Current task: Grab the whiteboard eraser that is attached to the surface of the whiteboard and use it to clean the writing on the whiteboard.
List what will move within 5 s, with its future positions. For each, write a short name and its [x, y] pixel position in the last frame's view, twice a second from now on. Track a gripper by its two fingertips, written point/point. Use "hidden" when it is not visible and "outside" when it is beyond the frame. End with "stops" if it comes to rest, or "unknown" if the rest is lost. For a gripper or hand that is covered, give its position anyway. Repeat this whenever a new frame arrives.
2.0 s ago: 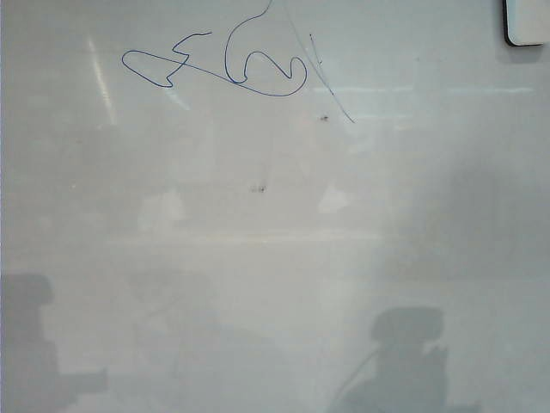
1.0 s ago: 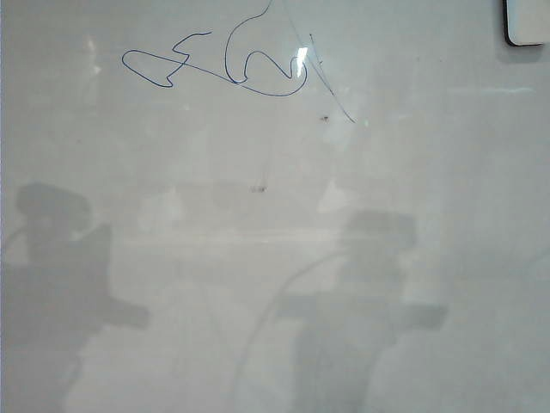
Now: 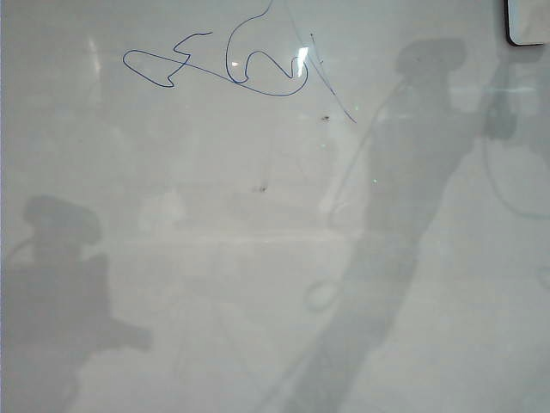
white whiteboard eraser: [528, 19] [528, 19] [528, 19] [528, 19] [527, 20] hidden hidden hidden hidden hidden [248, 13]
robot's right gripper: outside outside outside outside outside outside outside outside outside outside [243, 25]/outside

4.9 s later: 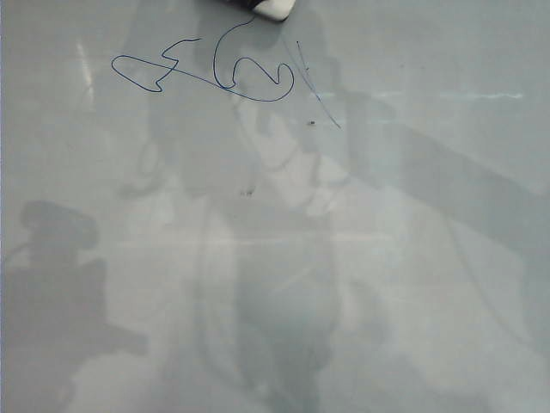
white whiteboard eraser: [260, 3] [200, 51] [186, 118] [190, 34] [177, 14] [151, 68] [146, 43] [147, 12] hidden hidden hidden
robot's right gripper: [254, 8]/outside [219, 71]/[228, 34] [202, 144]/[207, 106] [218, 15]/outside [191, 20]/outside [171, 76]/[173, 34] [163, 111]/[166, 70] outside outside outside outside

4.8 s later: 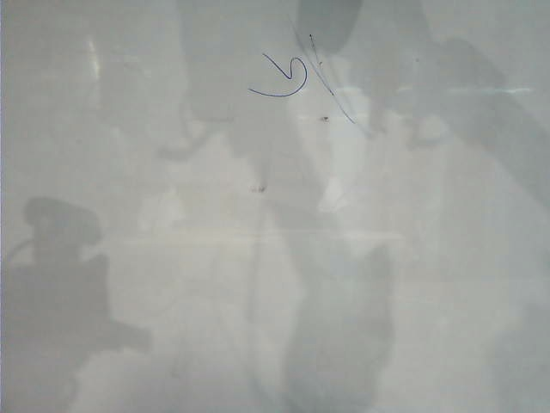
white whiteboard eraser: hidden hidden [375, 8] [336, 8] [302, 16] [273, 118] [308, 116] hidden hidden [539, 19] [508, 39]
robot's right gripper: outside outside [381, 4]/outside [337, 35]/outside [313, 38]/outside [281, 162]/[286, 124] [323, 151]/[324, 112] outside outside outside [496, 46]/[542, 40]

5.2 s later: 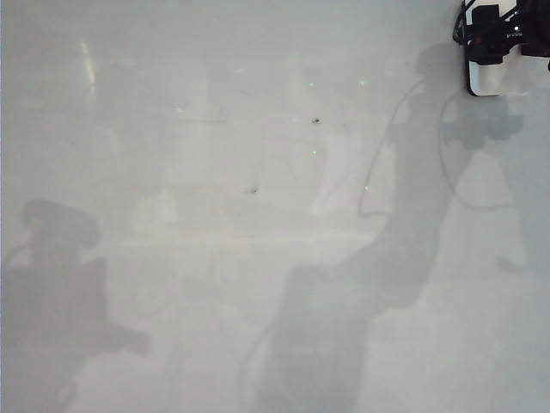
robot's right gripper: [489, 50]/[534, 45] [486, 37]/outside outside outside outside outside outside outside outside stops

